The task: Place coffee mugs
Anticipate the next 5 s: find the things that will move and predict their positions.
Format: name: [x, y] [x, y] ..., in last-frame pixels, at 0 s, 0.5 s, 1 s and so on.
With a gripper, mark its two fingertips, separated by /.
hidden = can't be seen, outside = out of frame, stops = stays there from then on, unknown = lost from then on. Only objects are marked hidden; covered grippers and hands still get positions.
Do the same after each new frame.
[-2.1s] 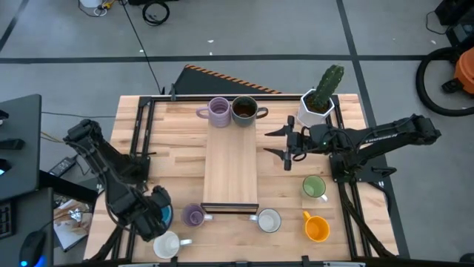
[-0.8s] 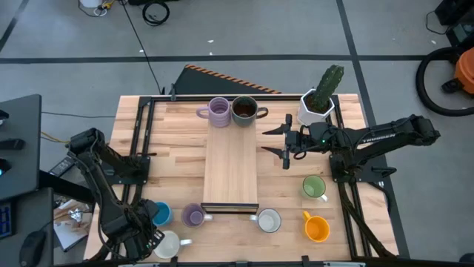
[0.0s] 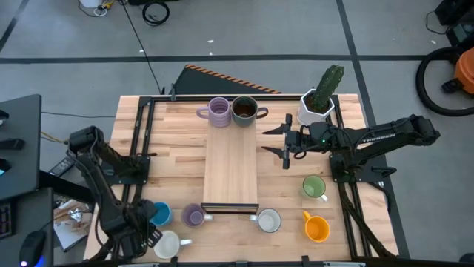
blue mug: [161, 214] [161, 212] [162, 201] [163, 189] [166, 180] [174, 169] [186, 153] [201, 140] [212, 134] [215, 133] [216, 132]
robot's left gripper: [145, 224]/[151, 229] [149, 222]/[152, 225] [149, 211]/[151, 213] [149, 198]/[150, 200] [154, 187]/[155, 190] [160, 175]/[161, 178] [172, 155]/[173, 158] [190, 141]/[189, 144] [200, 134]/[199, 136] [203, 131]/[203, 134] [205, 131]/[204, 134]
robot's right gripper: [261, 147]/[262, 133] [261, 147]/[262, 134] [261, 147]/[262, 134] [261, 148]/[262, 135] [262, 151]/[263, 139] [266, 165]/[266, 153] stops

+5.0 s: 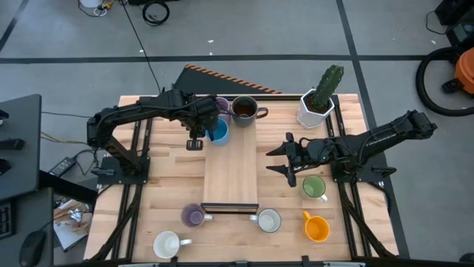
robot's left gripper: [205, 131]/[204, 134] [205, 130]/[205, 134] [206, 127]/[206, 133] [207, 122]/[207, 132] [204, 149]/[203, 159] [208, 170]/[207, 179] [206, 170]/[204, 179] [194, 162]/[193, 171] [192, 160]/[192, 169] stops
robot's right gripper: [266, 167]/[266, 155] [266, 167]/[266, 155] [266, 167]/[266, 155] [266, 168]/[266, 155] [267, 175]/[266, 162] [268, 174]/[268, 163] [276, 176]/[278, 165] [284, 170]/[287, 161] [300, 180]/[303, 171] [311, 187]/[317, 179] [322, 198]/[329, 192]

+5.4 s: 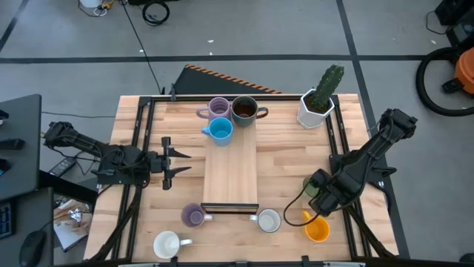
light green mug: [314, 188] [314, 186] [311, 183] [299, 169] [288, 155] [275, 145] [260, 140] [246, 135] [243, 133] stops
robot's right gripper: [323, 200]/[331, 193] [320, 200]/[326, 195] [321, 198]/[323, 196] [314, 185]/[316, 182] [301, 168]/[302, 165] [281, 154]/[282, 151] [263, 147]/[263, 143] [260, 141]/[259, 138] stops

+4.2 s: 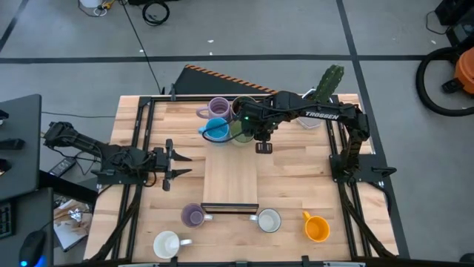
robot's right gripper: [256, 138]/[256, 135] [258, 140]/[258, 136] [259, 139]/[259, 135] [256, 138]/[256, 133] [256, 138]/[256, 133] [256, 140]/[257, 131] [257, 139]/[258, 127] [263, 138]/[265, 127] [275, 147]/[277, 136] [282, 183]/[285, 171] [295, 212]/[301, 202]

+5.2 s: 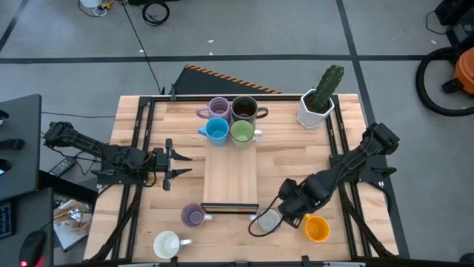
orange mug: [316, 228] [317, 228] [320, 229] [322, 229] [322, 227] [321, 227] [321, 226] [316, 224] [303, 219] [294, 216] [294, 216]
robot's right gripper: [295, 211]/[301, 202] [305, 213]/[309, 204] [314, 215]/[319, 207] [323, 210]/[329, 203] [332, 223]/[335, 216] [341, 232]/[344, 224] [336, 243]/[340, 236] [325, 241]/[330, 235] [310, 237]/[314, 230] [305, 236]/[307, 228] [317, 215]/[317, 202]

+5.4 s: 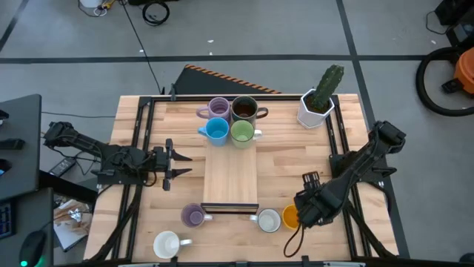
orange mug: [294, 217] [294, 217] [294, 217] [294, 217] [293, 218] [292, 223] [292, 224] [292, 223] [293, 218] [297, 207] [301, 195]
robot's right gripper: [314, 204]/[310, 192] [309, 200]/[303, 189] [305, 204]/[296, 195] [307, 209]/[299, 201] [307, 215]/[299, 207] [308, 227]/[304, 218] [306, 229]/[304, 220] [304, 226]/[303, 222] [306, 222]/[306, 220] [312, 214]/[312, 211] [313, 190]/[314, 187]

